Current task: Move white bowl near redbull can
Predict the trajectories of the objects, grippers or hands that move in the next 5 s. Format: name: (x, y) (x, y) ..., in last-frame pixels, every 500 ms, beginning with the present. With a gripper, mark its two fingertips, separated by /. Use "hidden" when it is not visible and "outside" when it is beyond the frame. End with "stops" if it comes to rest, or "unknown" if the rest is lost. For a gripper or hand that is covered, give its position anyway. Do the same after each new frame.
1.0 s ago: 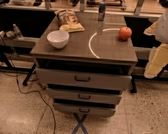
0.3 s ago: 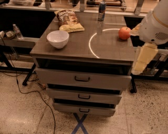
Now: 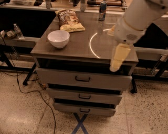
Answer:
white bowl: (58, 39) (58, 39) (58, 39) (58, 39) (58, 39) (58, 39) (58, 39) (62, 33) (65, 27) (71, 26) (76, 25)
robot gripper: (113, 70)/(108, 33) (96, 69)/(91, 33) (87, 67)/(83, 32) (73, 61)/(70, 30) (65, 57)/(63, 32) (60, 54)/(60, 35) (55, 51)/(57, 38) (59, 44)/(60, 35) (63, 37)/(64, 31) (68, 35)/(69, 30) (72, 33)/(73, 28)

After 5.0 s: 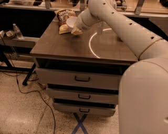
white bowl: (76, 25) (84, 18) (93, 13) (99, 11) (103, 14) (102, 17) (101, 20) stops
robot gripper: (72, 33)/(73, 28) (80, 27)/(82, 23) (88, 23)/(90, 18) (94, 21)/(96, 16) (97, 23)/(99, 18) (96, 26)/(98, 19) (94, 29)/(98, 17) (94, 30)/(98, 15) (94, 30)/(97, 15) (95, 25)/(98, 12) (98, 11)/(102, 3)

